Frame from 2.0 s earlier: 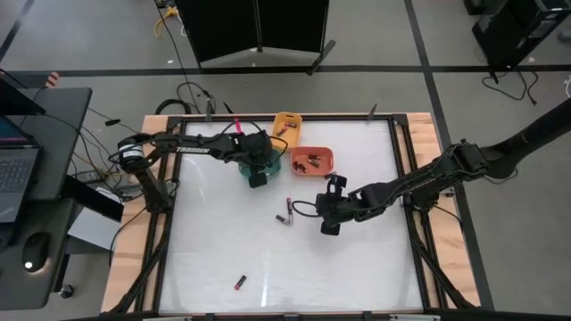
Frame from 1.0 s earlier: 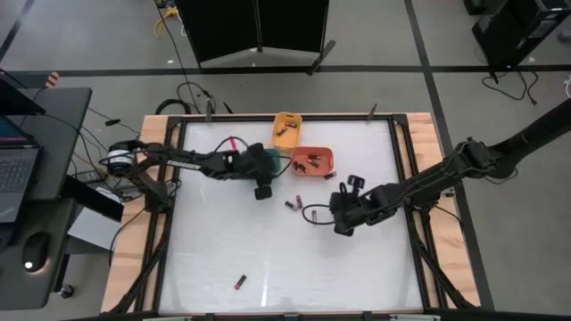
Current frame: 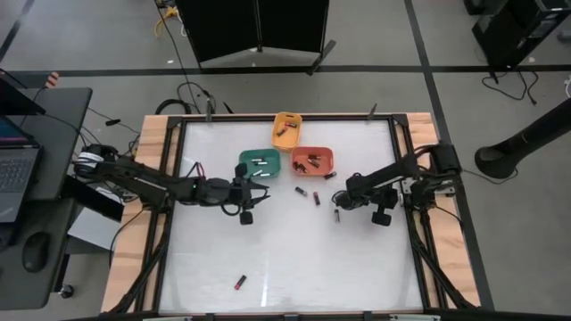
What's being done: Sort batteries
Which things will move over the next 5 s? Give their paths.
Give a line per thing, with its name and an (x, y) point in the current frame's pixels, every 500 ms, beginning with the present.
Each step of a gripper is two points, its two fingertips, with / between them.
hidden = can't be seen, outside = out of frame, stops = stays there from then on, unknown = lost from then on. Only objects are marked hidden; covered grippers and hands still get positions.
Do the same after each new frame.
silver and black battery: (336, 216) (348, 215) (359, 214) (371, 214) (385, 213) (396, 213) stops
red and black battery: (317, 198) (324, 197) (331, 195) (335, 194) stops
dark gray battery: (301, 192) (304, 187) (307, 183) stops
robot's right gripper: (397, 201)/(397, 201) (399, 199)/(399, 199) (400, 194)/(400, 193) (401, 195)/(401, 195) (407, 196)/(407, 195) (394, 199)/(394, 199) (401, 198)/(401, 198) (402, 200)/(402, 200) (401, 200)/(401, 199) (399, 200)/(399, 200) (395, 199)/(396, 199)

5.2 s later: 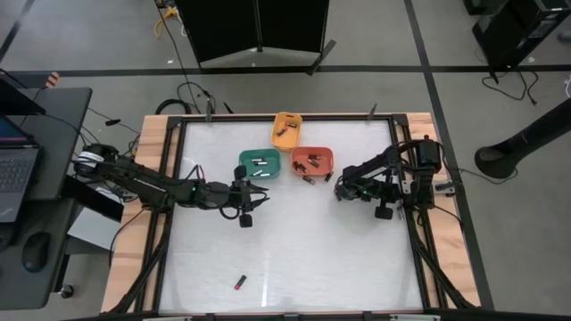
red and black battery: (337, 194) (330, 199) (322, 205) (315, 209) (310, 212) (305, 215) (303, 217) (308, 213) (314, 210) (320, 206) (330, 200)
robot's right gripper: (402, 199)/(402, 198) (402, 200)/(402, 200) (394, 201)/(394, 200) (403, 200)/(403, 199) (395, 201)/(395, 200) (403, 200)/(403, 200) (403, 202)/(403, 201) (388, 202)/(388, 202) (402, 198)/(402, 198) (399, 202)/(399, 202) (397, 205)/(397, 205)

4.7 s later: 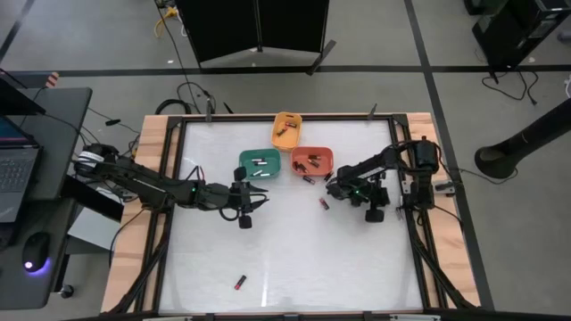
silver and black battery: (399, 213) (399, 214) (399, 215) (398, 213) hidden hidden hidden hidden (285, 215) stops
red and black battery: (324, 203) (332, 198) (338, 195) (326, 204) (316, 209) (311, 211) (309, 213) hidden hidden hidden hidden
robot's left gripper: (268, 191)/(269, 199) (268, 191)/(269, 199) (268, 191)/(269, 199) (267, 192)/(268, 199) (267, 192)/(268, 199) (267, 192)/(268, 199) (267, 192)/(268, 200) (261, 190)/(262, 198) (267, 202)/(267, 210) (282, 212)/(280, 226) (286, 215)/(284, 224)
robot's right gripper: (390, 205)/(390, 205) (403, 207)/(404, 206) (400, 211)/(400, 211) (384, 211)/(384, 210) (396, 218)/(396, 211) (396, 220)/(396, 214) (389, 220)/(389, 217) (328, 214)/(328, 211) (282, 217)/(282, 213) stops

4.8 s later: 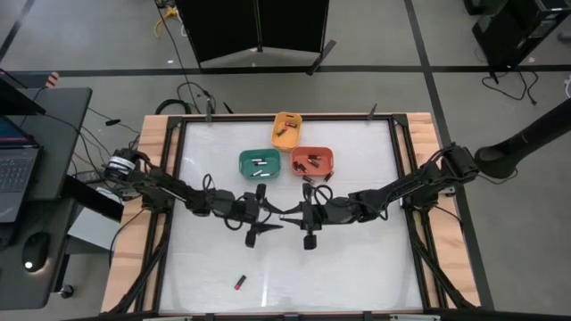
silver and black battery: (282, 217) (282, 217) (266, 195) hidden hidden hidden hidden hidden hidden (264, 160) (264, 160)
robot's left gripper: (285, 213)/(283, 226) (288, 219)/(287, 223) (268, 198)/(269, 201) (257, 161)/(257, 164) (260, 164)/(260, 167) (259, 162)/(260, 167) (269, 159)/(270, 164) (268, 164)/(268, 164) (266, 160)/(267, 164) (265, 163)/(265, 166) (259, 190)/(259, 191)
robot's right gripper: (281, 219)/(281, 215) (282, 220)/(281, 216) (286, 209)/(288, 199) (289, 207)/(290, 196) (291, 208)/(293, 197) (291, 207)/(293, 196) (290, 200)/(292, 191) (291, 196)/(292, 195) (292, 196)/(292, 195) (293, 193)/(293, 193) (297, 200)/(297, 199)

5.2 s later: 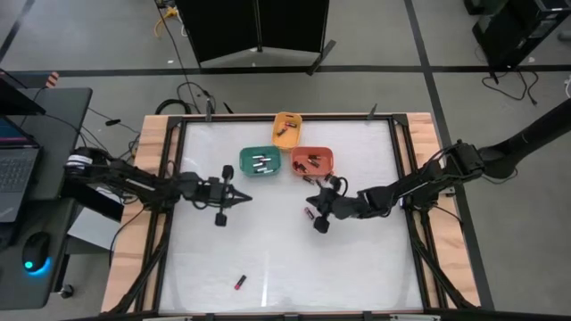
black and copper battery: (329, 177) (329, 177) hidden hidden hidden (363, 213) (404, 243) hidden hidden hidden hidden
robot's right gripper: (306, 200)/(306, 198) (321, 193)/(326, 187) (322, 183)/(332, 173) (322, 181)/(332, 170) (324, 186)/(331, 178) (319, 197)/(324, 189) (332, 197)/(335, 193) (372, 229)/(375, 225) (404, 242)/(404, 242) (412, 240)/(412, 240) (407, 240)/(407, 240)

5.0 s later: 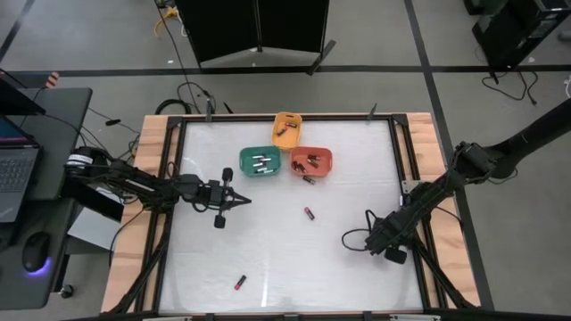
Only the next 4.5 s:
robot's right gripper: (407, 240)/(407, 240) (395, 243)/(397, 241) (378, 244)/(388, 239) (376, 243)/(382, 240) (376, 243)/(378, 241) (349, 222)/(351, 219) (313, 176)/(314, 173) (310, 167)/(310, 164) (307, 164)/(308, 160) (305, 166)/(307, 158)

